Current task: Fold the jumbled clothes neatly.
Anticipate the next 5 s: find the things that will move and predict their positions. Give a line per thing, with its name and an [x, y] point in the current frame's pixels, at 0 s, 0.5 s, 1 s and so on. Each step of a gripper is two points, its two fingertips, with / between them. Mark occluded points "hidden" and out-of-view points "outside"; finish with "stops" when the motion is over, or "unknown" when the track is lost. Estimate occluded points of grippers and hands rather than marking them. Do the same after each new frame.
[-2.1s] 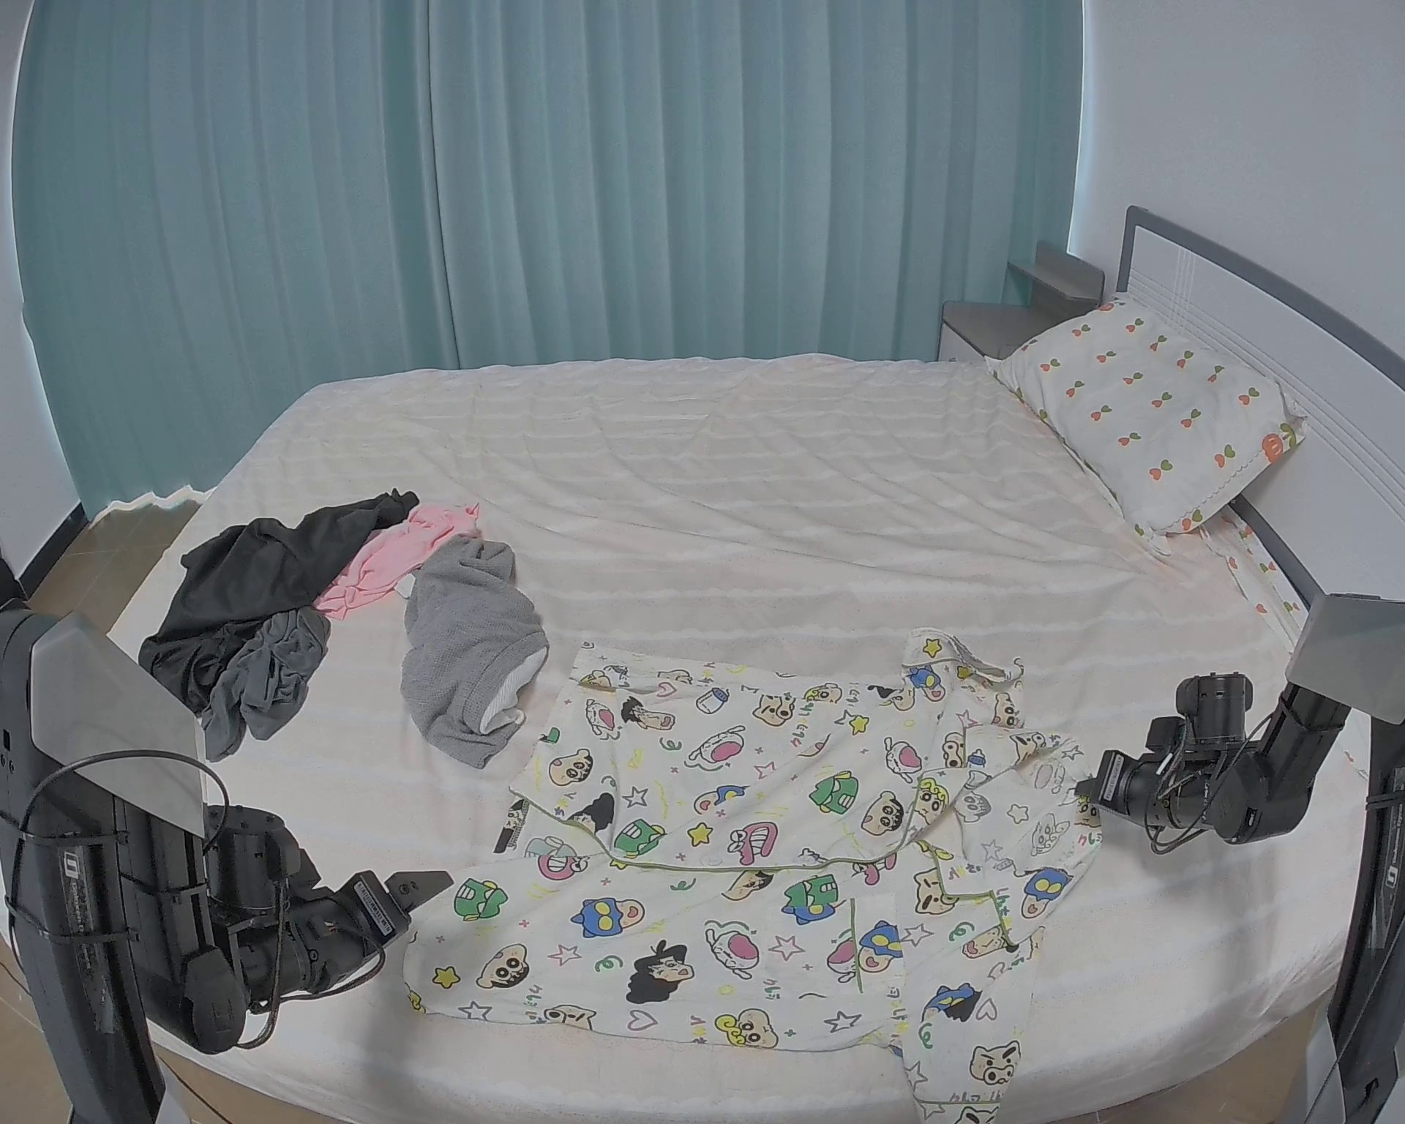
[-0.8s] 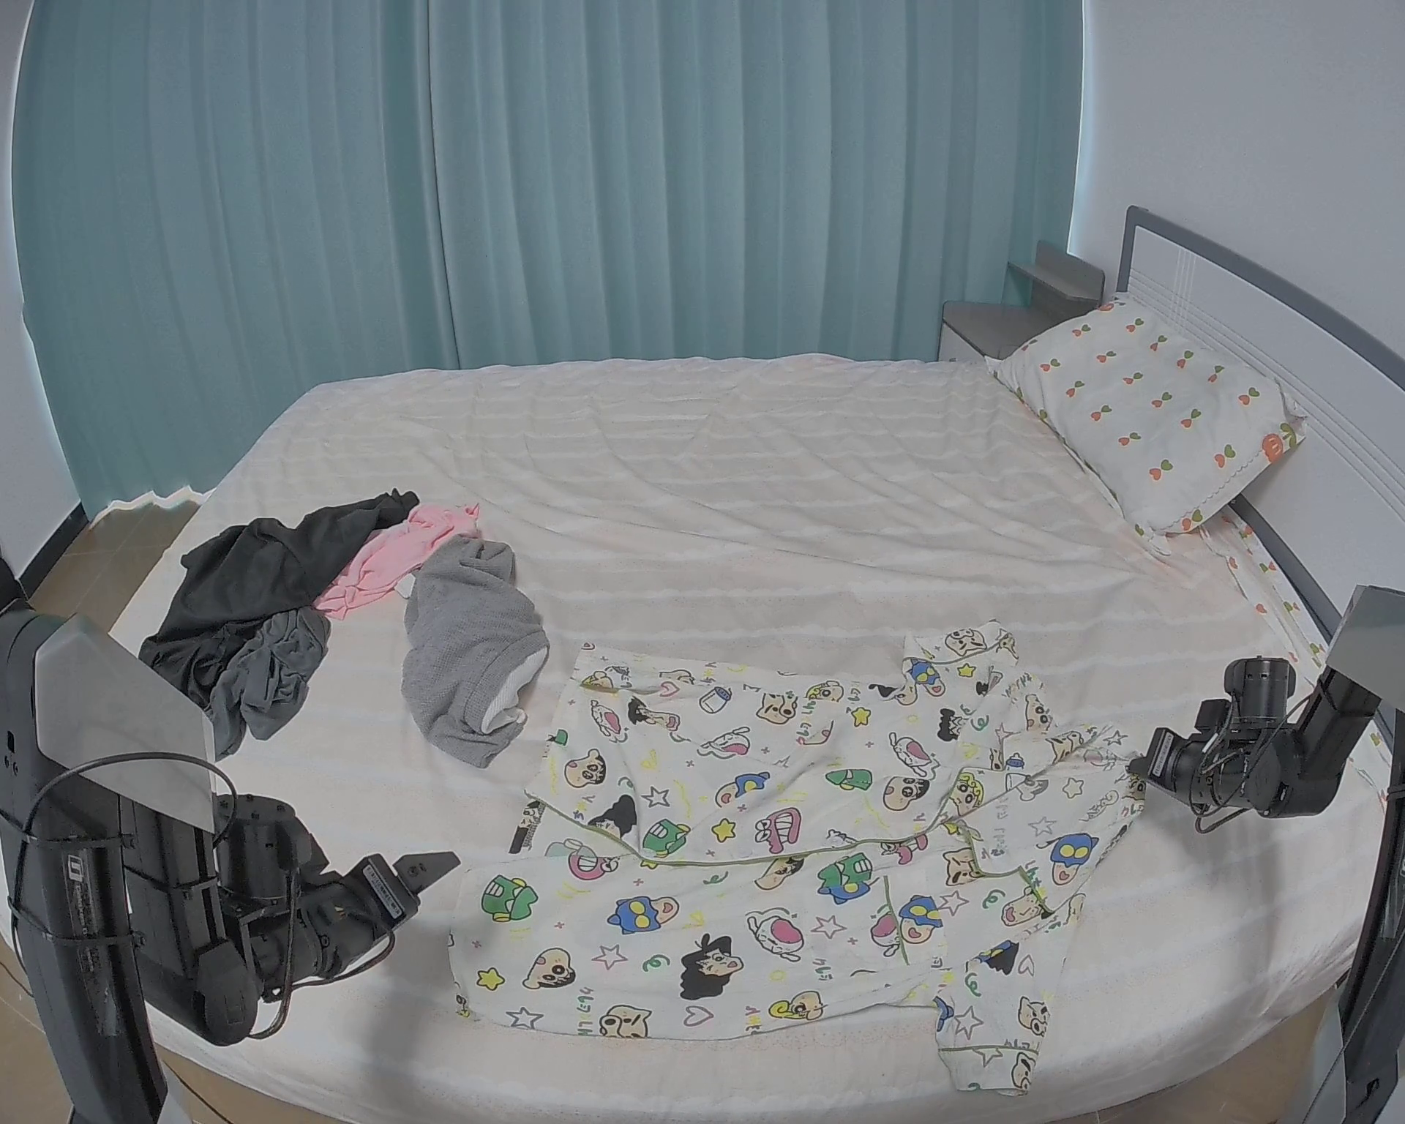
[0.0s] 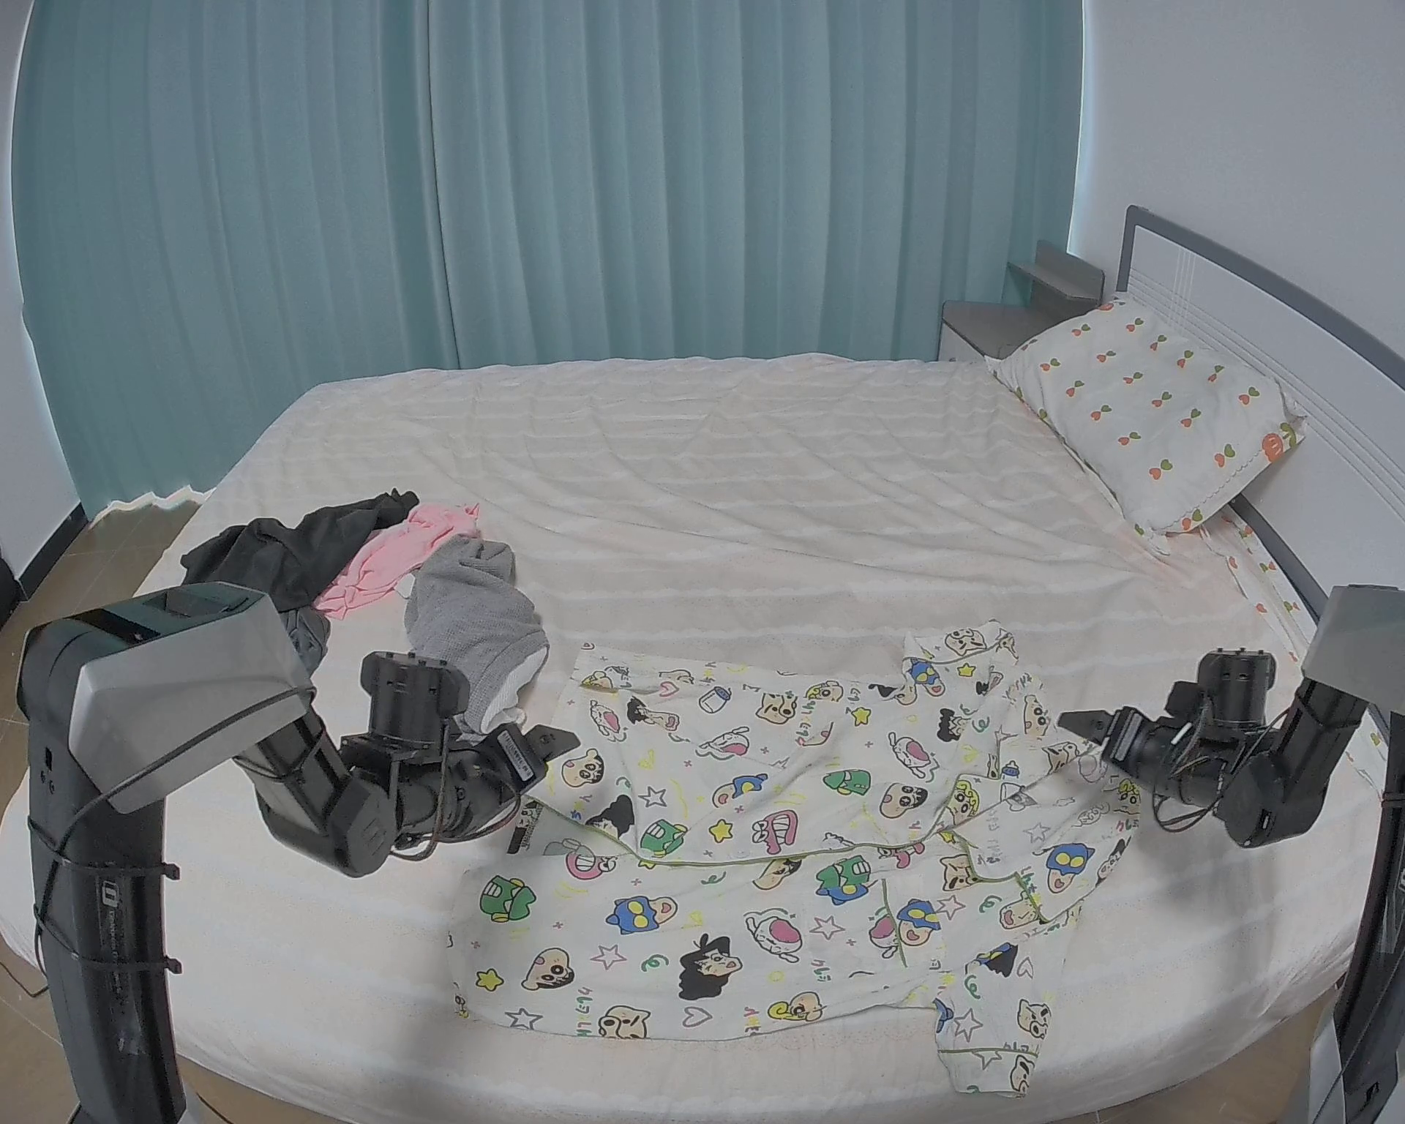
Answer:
robot's left gripper: [507, 797]/[578, 742] [516, 815]/[595, 774] [517, 802]/[592, 763] [543, 784]/[546, 782] [525, 782]/[531, 780] [499, 790]/[580, 759] [533, 778]/[537, 776] [526, 783]/[530, 781] [552, 805]/[571, 794] [537, 814]/[618, 770] [567, 796]/[588, 785]
robot's right gripper: [1042, 723]/[1096, 759] [947, 744]/[1005, 780] [941, 747]/[998, 781] stops

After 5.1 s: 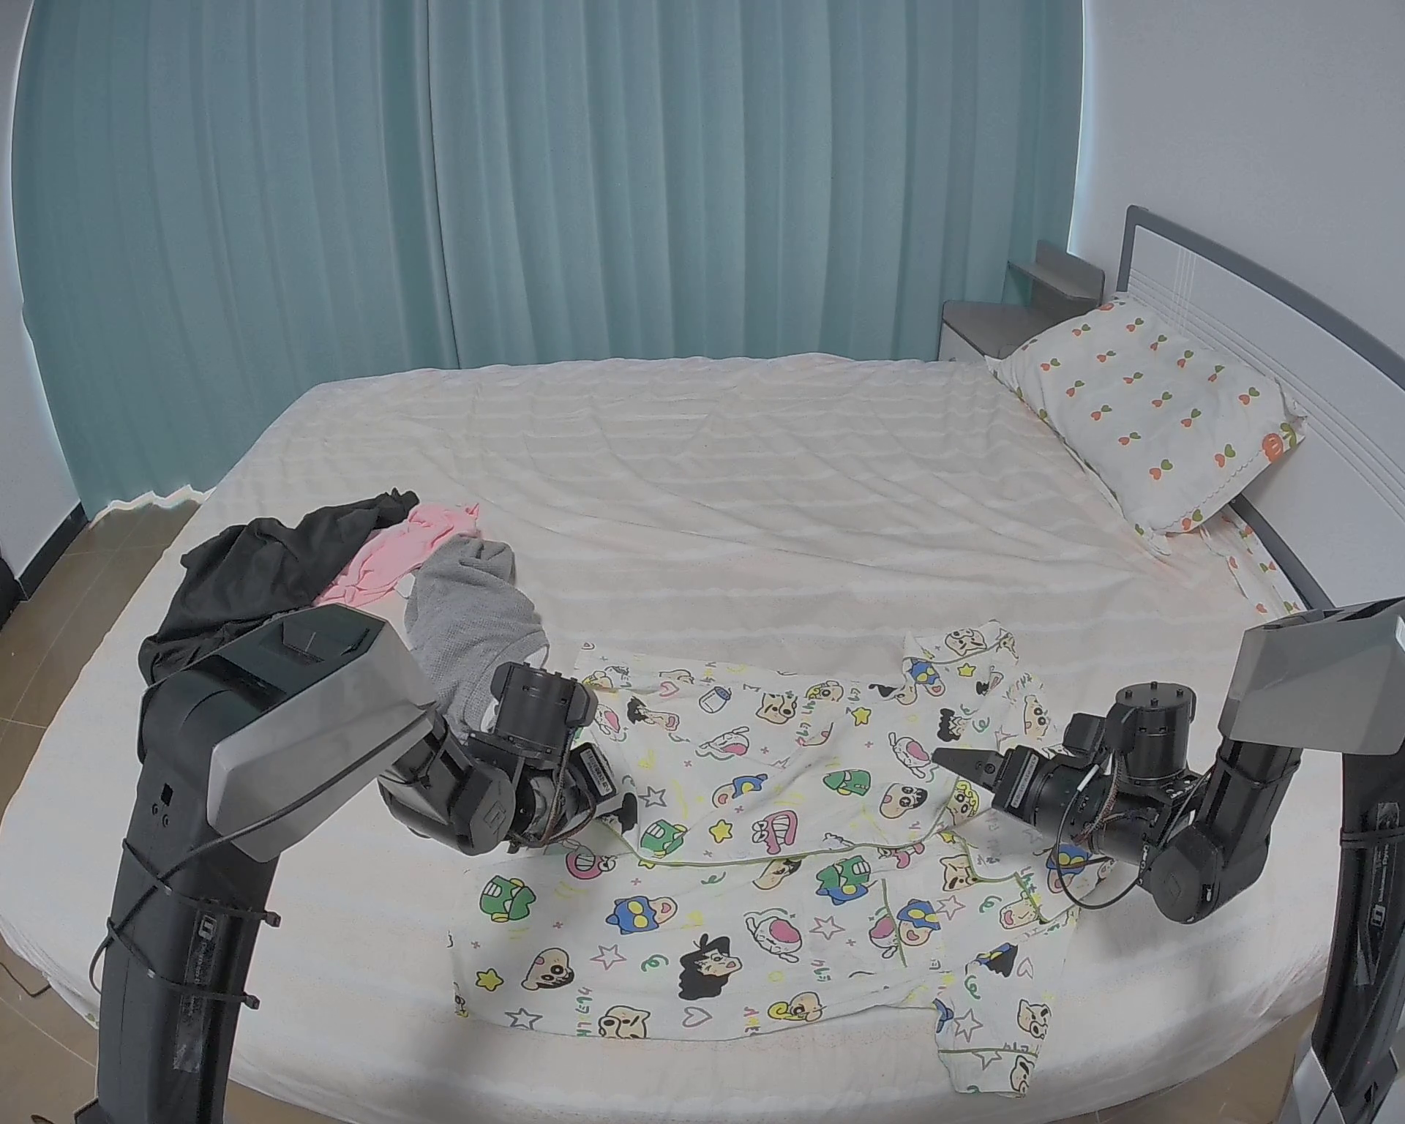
white cartoon-print pajama shirt: [806, 852] [806, 852] [802, 852] [799, 852] [799, 852] [802, 873] [801, 894] [765, 902] [700, 907] [681, 911] [681, 911]
robot's left gripper: [571, 792]/[577, 789] [556, 802]/[560, 800] [527, 833]/[531, 831] [505, 840]/[535, 825] [484, 810]/[568, 752] [511, 804]/[592, 723] [530, 820]/[609, 738] [531, 826]/[611, 745] [539, 831]/[618, 751] [562, 808]/[630, 722] [599, 802]/[664, 721]
robot's right gripper: [938, 754]/[995, 787] [938, 755]/[996, 787] [941, 760]/[999, 793] [945, 758]/[1003, 789] [964, 755]/[1023, 787] [1035, 748]/[1097, 785] [1037, 737]/[1098, 774] [1030, 705]/[1088, 746] [1000, 652]/[1060, 698] [925, 642]/[990, 682] [894, 657]/[959, 693]

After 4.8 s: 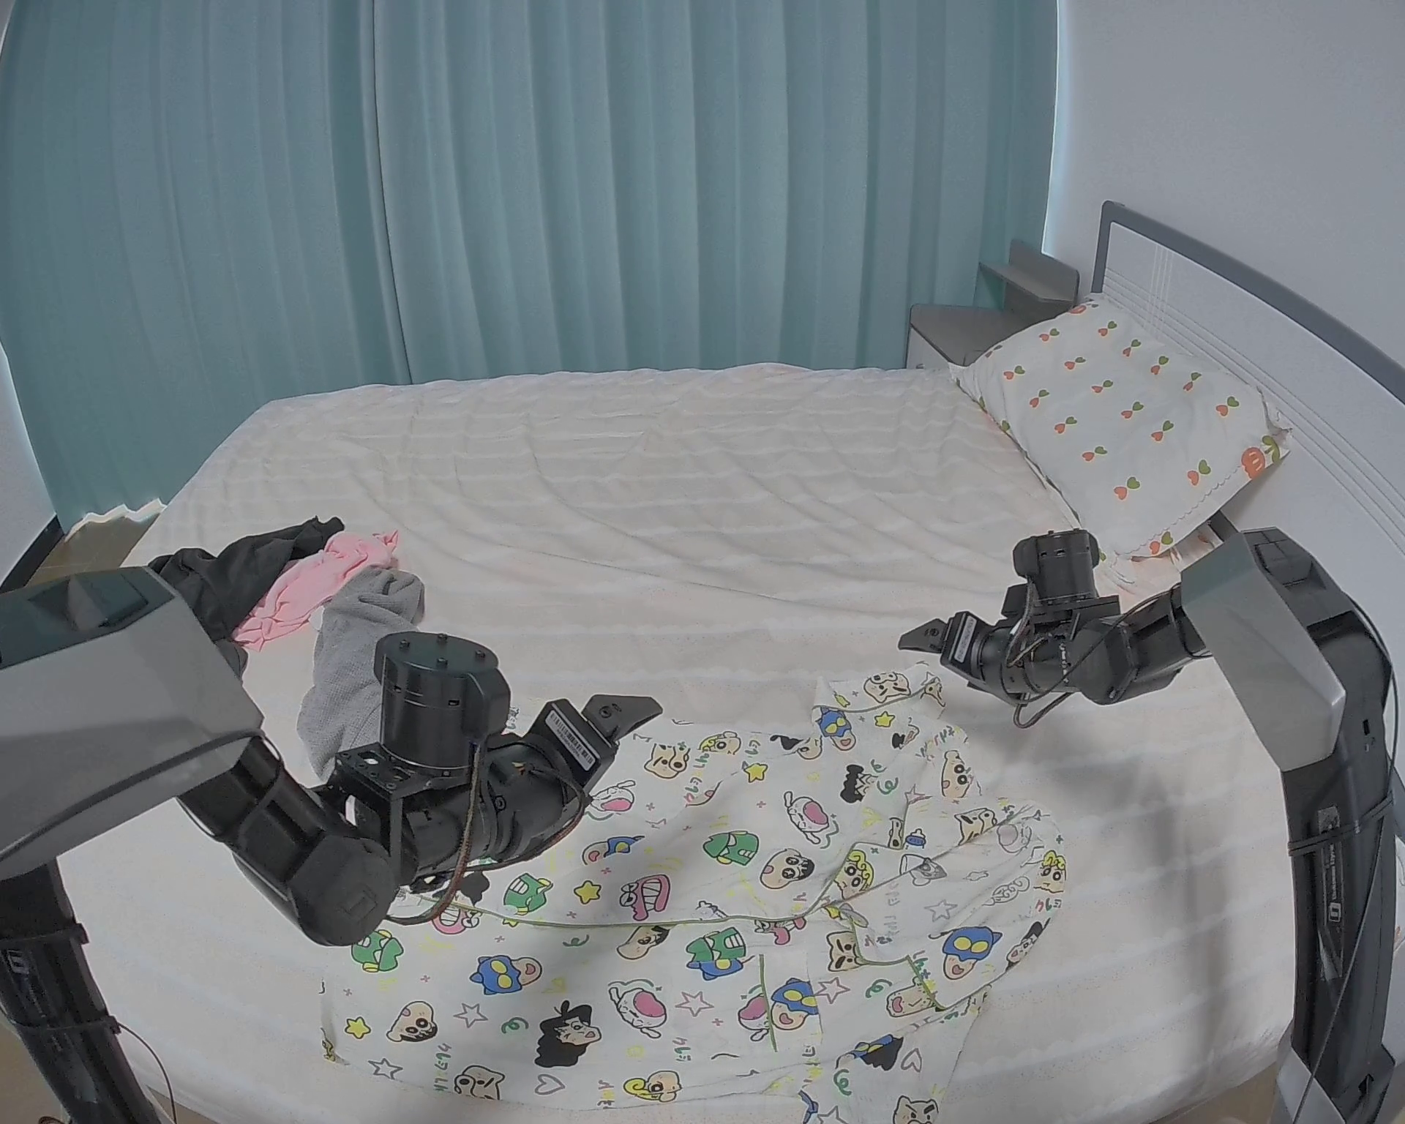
white cartoon-print pajama shirt: [681, 911] [681, 911] [681, 911] [685, 904] [687, 901] [686, 904] [688, 880] [693, 840] [695, 800] [698, 760] [698, 760]
robot's left gripper: [592, 795]/[657, 712] [602, 812]/[668, 733] [606, 816]/[673, 737] [606, 819]/[673, 740] [606, 820]/[673, 741] [603, 825]/[671, 747] [598, 845]/[668, 768] [585, 879]/[659, 804] [574, 902]/[649, 829] [572, 891]/[645, 817] [571, 891]/[645, 817]
robot's right gripper: [903, 649]/[968, 687] [889, 664]/[953, 698] [913, 701]/[926, 708] [924, 653]/[927, 654] [936, 648]/[938, 650] [923, 598]/[982, 642] [939, 659]/[1003, 700] [961, 781]/[1030, 811] [902, 901]/[980, 905] [845, 960]/[930, 953] [824, 983]/[911, 967]

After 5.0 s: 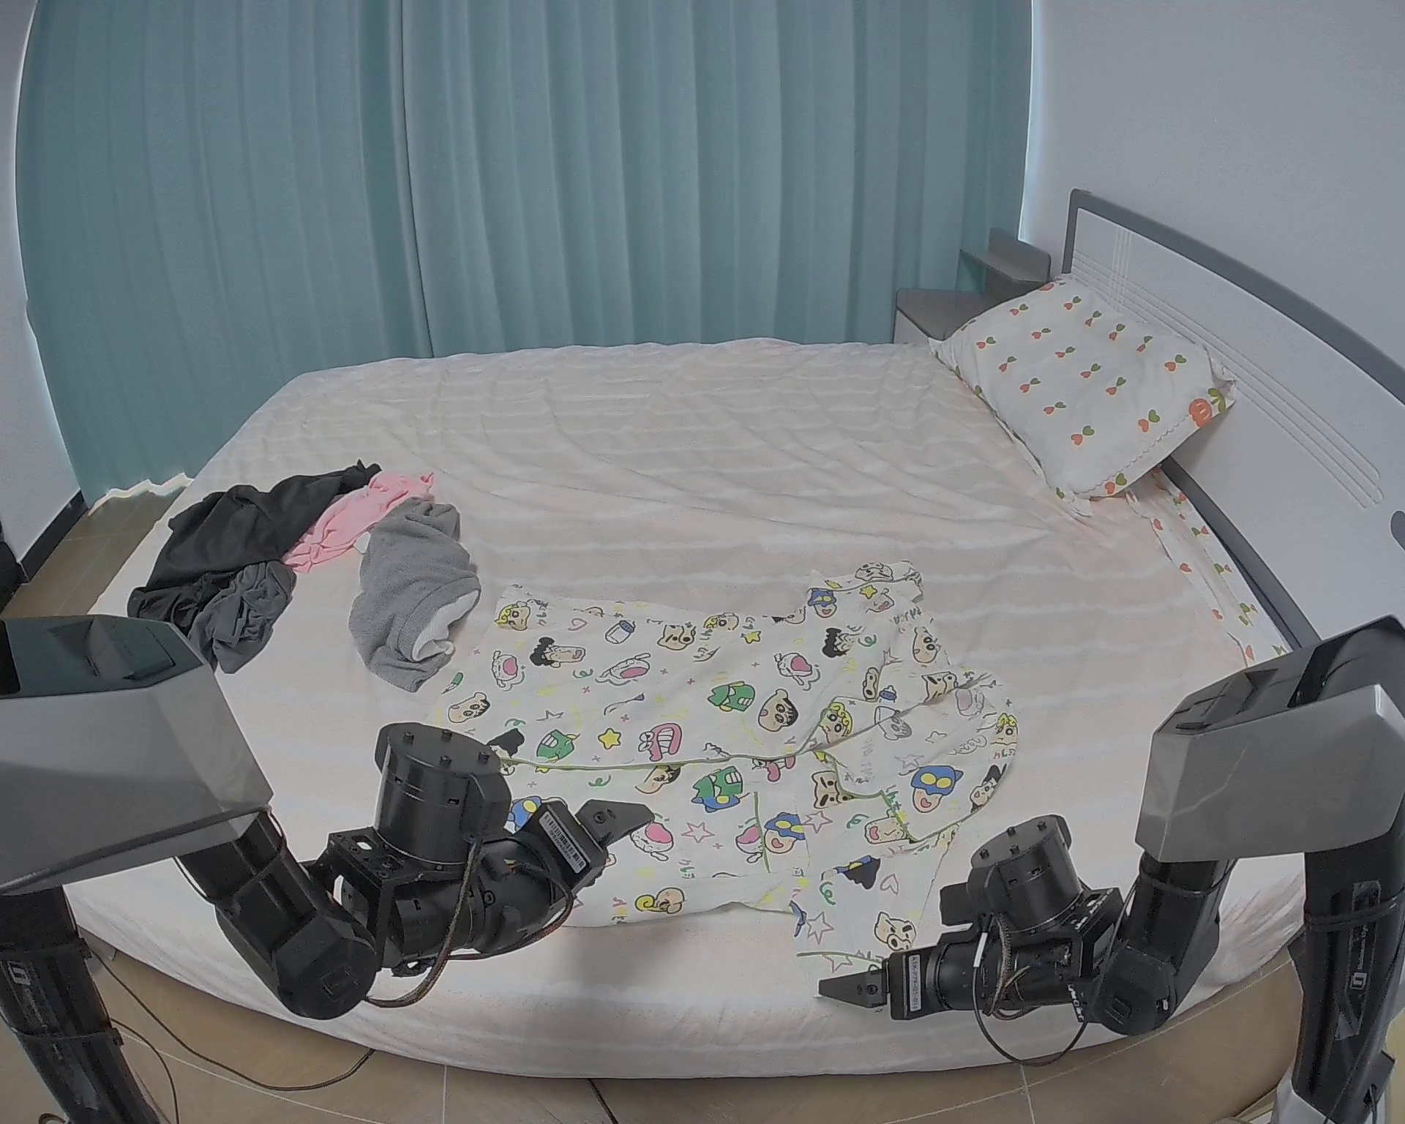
robot's left gripper: [571, 891]/[645, 817] [570, 891]/[644, 816] [561, 885]/[635, 812] [480, 956]/[574, 910] [389, 924]/[474, 881] [379, 890]/[460, 852] [363, 861]/[443, 831] [368, 865]/[448, 844] [401, 870]/[422, 866] [390, 880]/[394, 880] [362, 894]/[365, 893]
robot's right gripper: [824, 983]/[911, 967] [815, 975]/[894, 963] [872, 981]/[876, 980] [901, 994]/[905, 993] [900, 1002]/[905, 1001] [891, 997]/[895, 996] [894, 990]/[898, 989] [892, 995]/[896, 994] [892, 999]/[897, 997] [901, 1007]/[905, 1005] [910, 1044]/[914, 1042]

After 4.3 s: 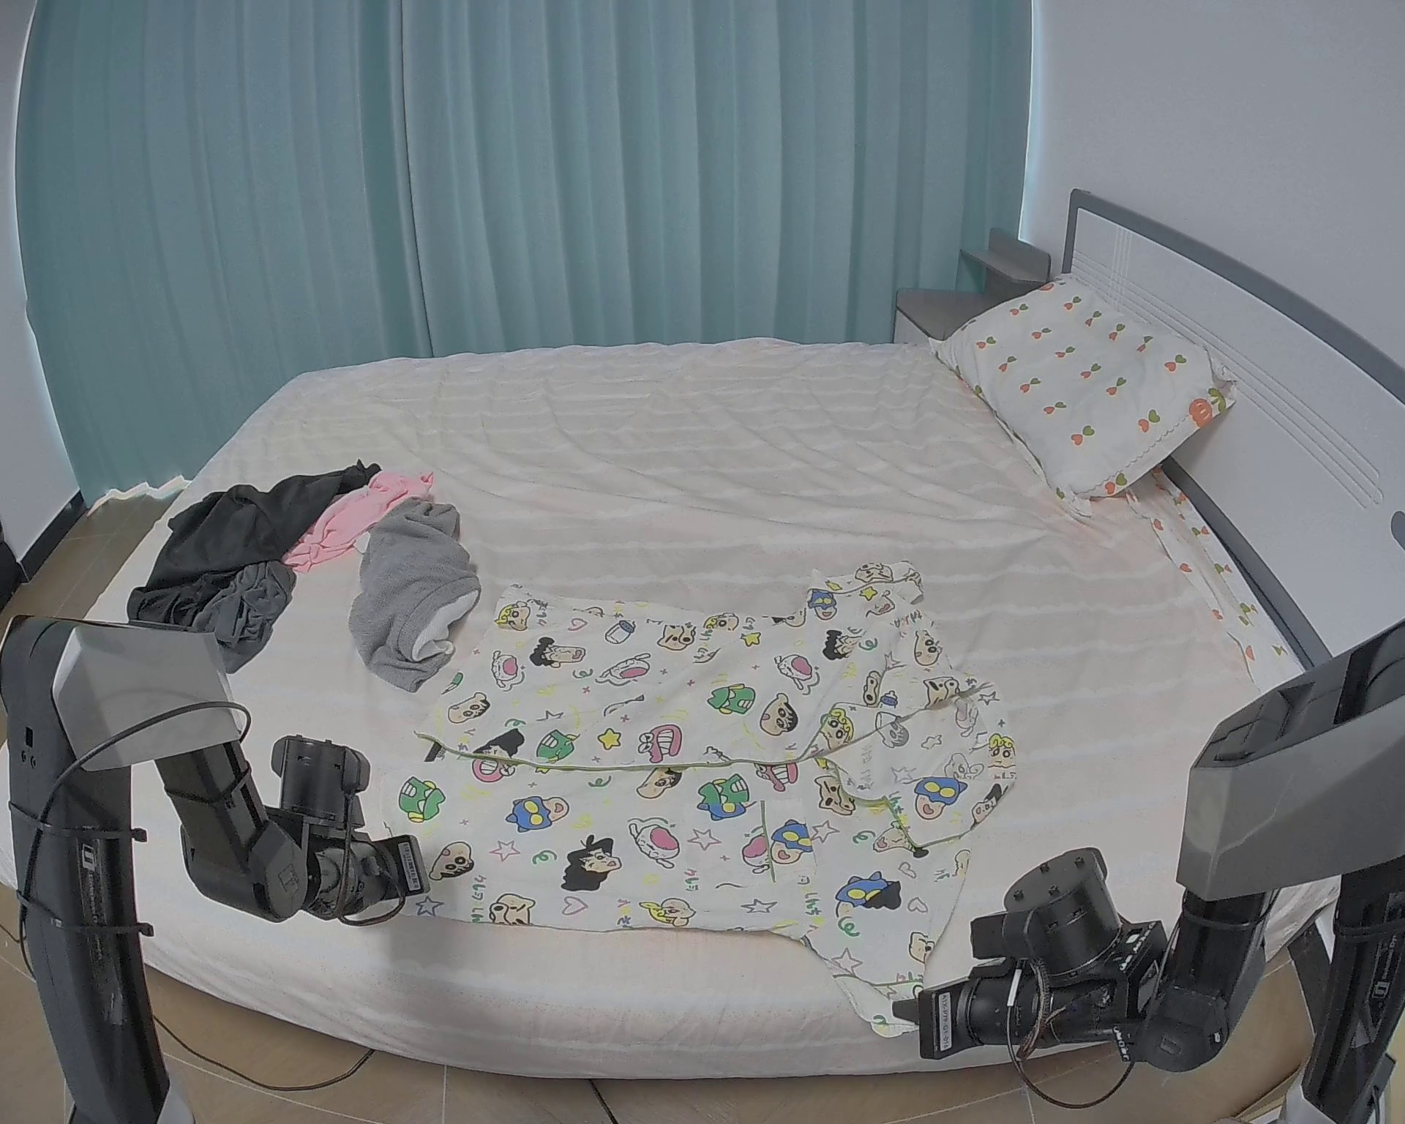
robot's left gripper: [400, 875]/[404, 874] [374, 886]/[377, 885] [360, 905]/[364, 904] [366, 871]/[369, 869] [357, 796]/[360, 793] [343, 844]/[398, 826] [363, 862]/[441, 861] [391, 873]/[472, 875] [413, 879]/[439, 879] [418, 879]/[423, 879] [401, 888]/[406, 888]
robot's right gripper: [897, 1003]/[901, 1002] [907, 1031]/[911, 1029] [916, 1056]/[921, 1055] [905, 1005]/[909, 1003] [931, 915]/[935, 914] [931, 925]/[934, 924] [922, 943]/[926, 942] [918, 949]/[922, 948] [920, 946]/[924, 945] [928, 957]/[932, 956] [920, 974]/[924, 973]

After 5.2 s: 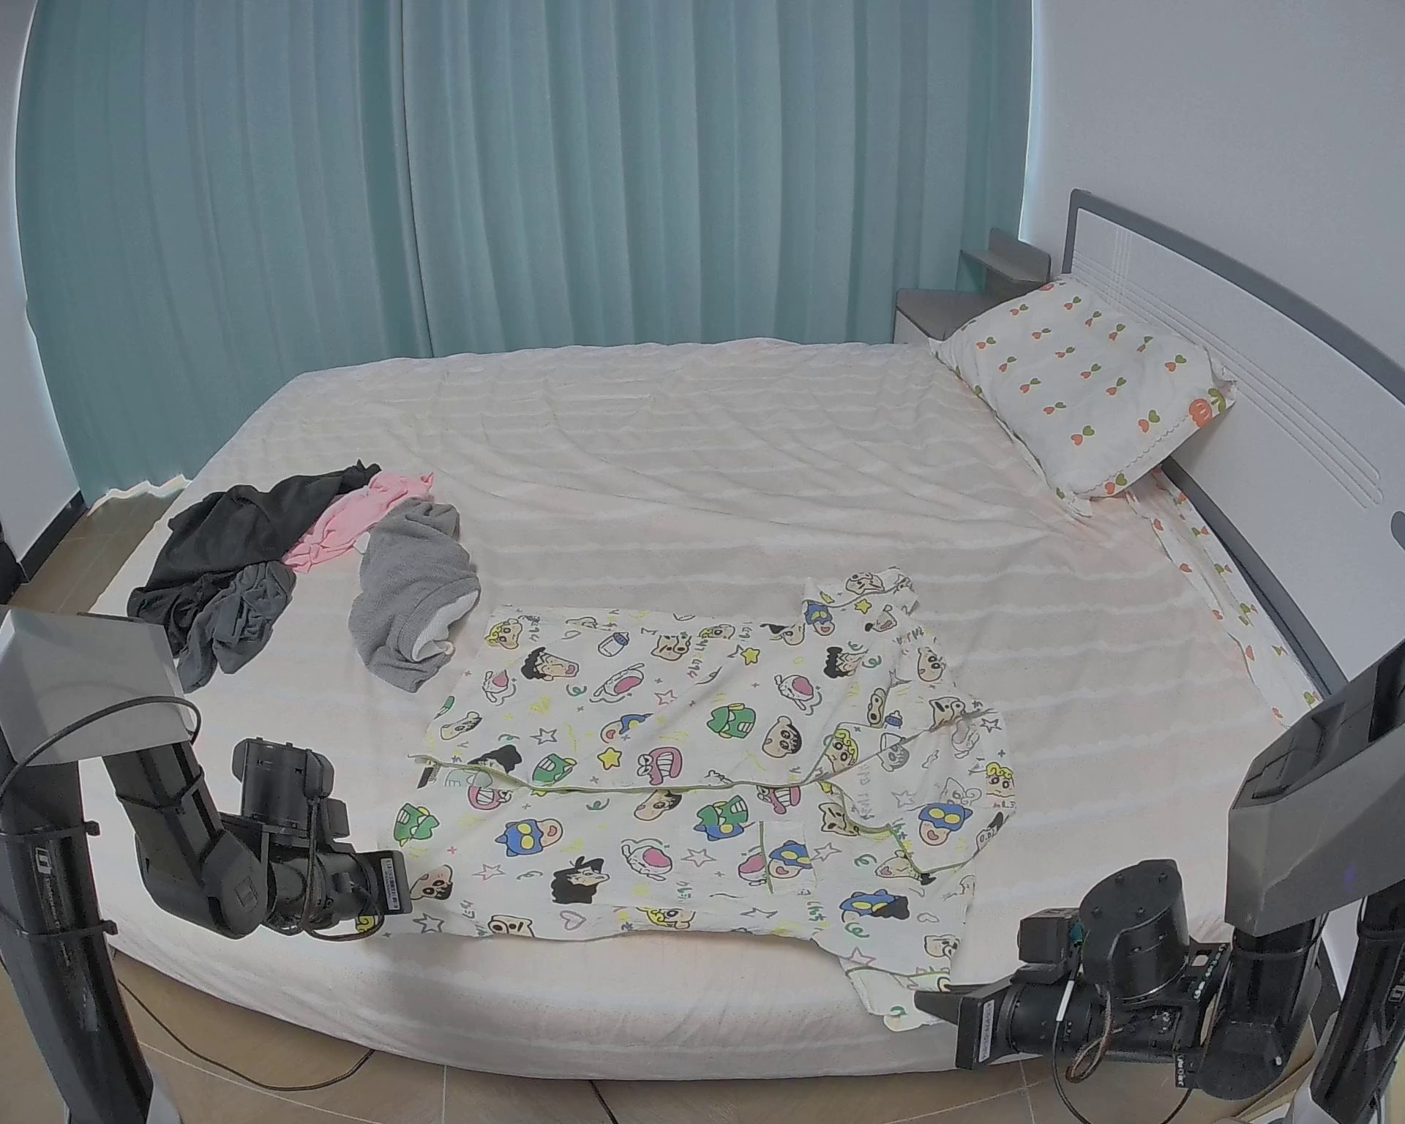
white cartoon-print pajama shirt: [696, 779] [698, 767] [701, 754] [705, 745] [709, 744] [711, 744] [711, 744] [711, 748] [711, 784] [709, 812] [743, 813]
robot's left gripper: [394, 883]/[399, 883] [387, 892]/[392, 892] [388, 833]/[392, 831] [416, 766]/[420, 764] [442, 750]/[446, 747] [441, 757]/[457, 742] [388, 740]/[436, 665] [385, 787]/[416, 688] [449, 817]/[476, 714] [459, 848]/[491, 753] [456, 851]/[490, 758]
robot's right gripper: [923, 1002]/[927, 1000] [933, 1028]/[937, 1026] [951, 901]/[955, 900] [947, 810]/[951, 809] [938, 751]/[941, 751] [921, 730]/[932, 730] [918, 704]/[991, 727] [901, 742]/[967, 786] [861, 804]/[929, 838] [853, 827]/[925, 854] [852, 829]/[924, 855]

